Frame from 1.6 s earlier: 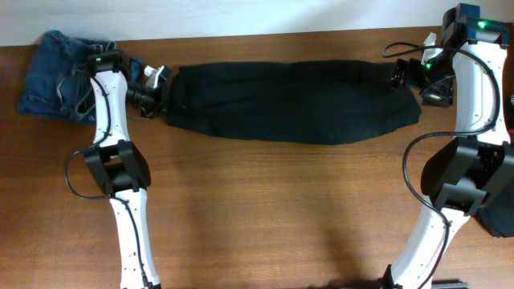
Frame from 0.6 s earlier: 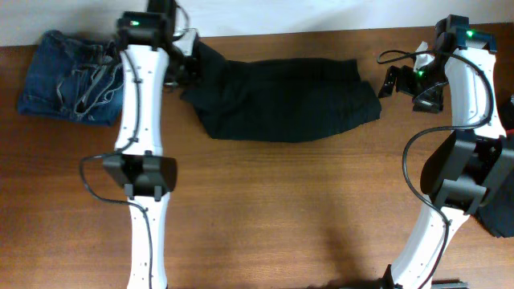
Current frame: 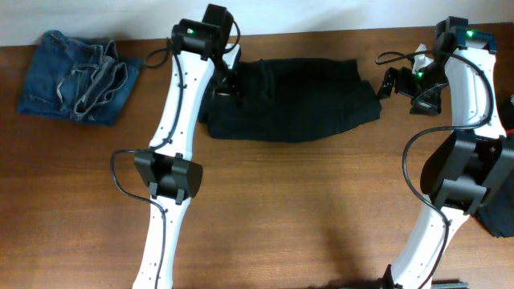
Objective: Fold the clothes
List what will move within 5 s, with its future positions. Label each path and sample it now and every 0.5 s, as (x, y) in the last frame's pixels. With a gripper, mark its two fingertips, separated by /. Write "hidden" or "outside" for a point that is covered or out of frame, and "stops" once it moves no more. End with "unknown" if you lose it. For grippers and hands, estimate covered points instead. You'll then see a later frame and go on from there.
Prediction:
black trousers: (288, 100) (288, 100) (288, 100) (288, 100) (288, 101) (290, 104) (290, 105) (294, 109) (298, 112) stops
robot's left gripper: (216, 95)/(245, 96) (209, 77)/(239, 79) (218, 83)/(247, 88) (234, 89)/(235, 89) (234, 91)/(235, 91) (237, 91)/(238, 92) (238, 95)/(238, 95) (257, 105)/(258, 105) (266, 108)/(269, 108) (265, 109)/(297, 117) (256, 94)/(259, 95)

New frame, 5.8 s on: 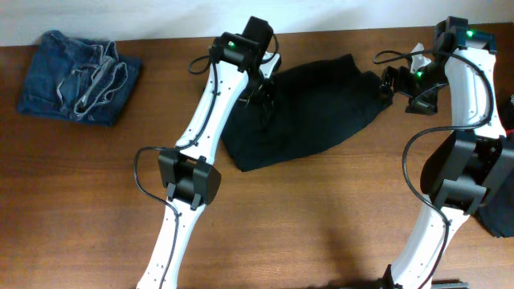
robot's left gripper: (269, 103)/(269, 103) (274, 99)/(274, 99) (286, 113)/(291, 114) (271, 111)/(306, 118) (278, 85)/(278, 85) (283, 116)/(283, 116) (273, 112)/(291, 116) (254, 98)/(290, 106) (242, 93)/(278, 102) stops
robot's right gripper: (375, 97)/(406, 110) (375, 97)/(406, 110) (374, 97)/(406, 111) (374, 98)/(406, 111) (374, 98)/(406, 111) (374, 98)/(406, 111) (375, 96)/(406, 109) (376, 85)/(408, 94) (367, 89)/(395, 96) (364, 89)/(391, 94) (372, 102)/(385, 104)

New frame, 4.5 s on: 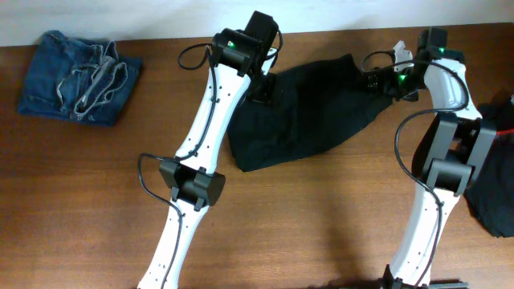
black trousers: (301, 113) (303, 115) (305, 116) (307, 117) (307, 117) (310, 116) (324, 111) (323, 107) (313, 103) (304, 100) (304, 100)
robot's left gripper: (240, 92)/(277, 102) (240, 92)/(276, 102) (238, 91)/(274, 101) (237, 91)/(274, 101) (239, 100)/(274, 109) (240, 103)/(275, 112) (232, 101)/(267, 109) (231, 101)/(266, 108) (220, 93)/(256, 98) (213, 81)/(251, 85) (209, 80)/(247, 84)
robot's right gripper: (364, 89)/(391, 94) (372, 102)/(385, 104) (375, 119)/(381, 122) (368, 114)/(397, 124) (365, 115)/(391, 116) (370, 119)/(371, 119) (391, 114)/(392, 114) (404, 96)/(405, 96) (372, 85)/(373, 85) (361, 79)/(362, 79) (367, 79)/(368, 79)

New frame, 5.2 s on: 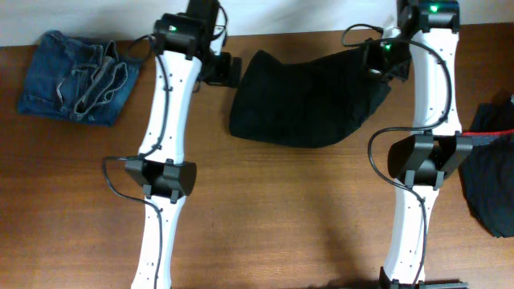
black trousers: (304, 100) (293, 100) (277, 97) (275, 96) (276, 94) (284, 96) (294, 99) (297, 102) (295, 103) (294, 103) (290, 102)
robot's left gripper: (199, 79)/(237, 81) (159, 77)/(197, 74) (162, 87)/(199, 83) (196, 87)/(226, 85) (206, 94)/(234, 92) (235, 105)/(264, 109) (253, 117)/(284, 120) (262, 122)/(293, 126) (256, 124)/(288, 131) (241, 105)/(275, 110) (174, 96)/(211, 93)
robot's right gripper: (364, 79)/(365, 79) (342, 78)/(343, 78) (322, 77)/(323, 77) (324, 79)/(325, 79) (326, 71)/(327, 72) (323, 69)/(324, 70) (322, 67)/(323, 67) (302, 66)/(304, 67) (300, 65)/(303, 66) (299, 65)/(302, 66) (275, 64)/(289, 66)

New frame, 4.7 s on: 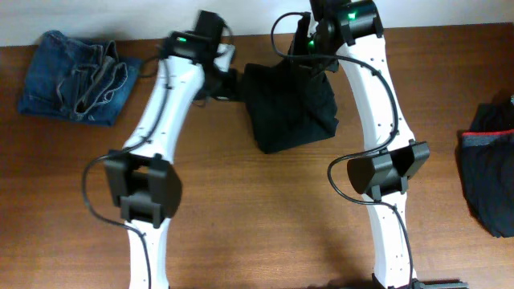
black trousers: (291, 103) (288, 102) (289, 100) (288, 100) (285, 101) (284, 101) (284, 101) (284, 101) (284, 100) (281, 102) (266, 120)
robot's left gripper: (208, 95)/(245, 97) (170, 99)/(207, 94) (170, 99)/(207, 95) (168, 99)/(205, 95) (166, 99)/(204, 95) (166, 99)/(204, 95) (167, 101)/(204, 97) (172, 113)/(208, 109) stops
robot's right gripper: (296, 64)/(300, 64) (258, 86)/(274, 87) (245, 103)/(261, 105) (231, 104)/(245, 102) (331, 41)/(331, 41) (280, 88)/(280, 88) (261, 105)/(261, 105) (239, 122)/(239, 122) (305, 36)/(307, 36) (306, 72)/(306, 72) (281, 93)/(281, 93)

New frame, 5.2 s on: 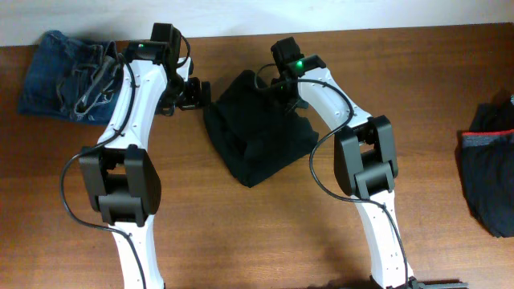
black trousers: (259, 129) (259, 132) (259, 132) (259, 134) (261, 135) (261, 135) (261, 135) (262, 135) (260, 131) (244, 110) (229, 89)
robot's left gripper: (173, 111)/(208, 107) (181, 113)/(216, 110) (255, 119)/(255, 119) (248, 163)/(248, 163) (227, 152)/(252, 158) (208, 143)/(244, 144) (211, 154)/(244, 148) (211, 158)/(241, 146) (228, 153)/(250, 139) (242, 150)/(244, 149) (206, 96)/(211, 96)
robot's right gripper: (283, 104)/(283, 104) (301, 95)/(306, 96) (362, 79)/(374, 84) (368, 83)/(377, 88) (339, 88)/(368, 94) (299, 122)/(316, 114) (284, 130)/(298, 122) (280, 130)/(293, 124) (279, 130)/(292, 124) (279, 129)/(291, 124) (339, 102)/(355, 115)

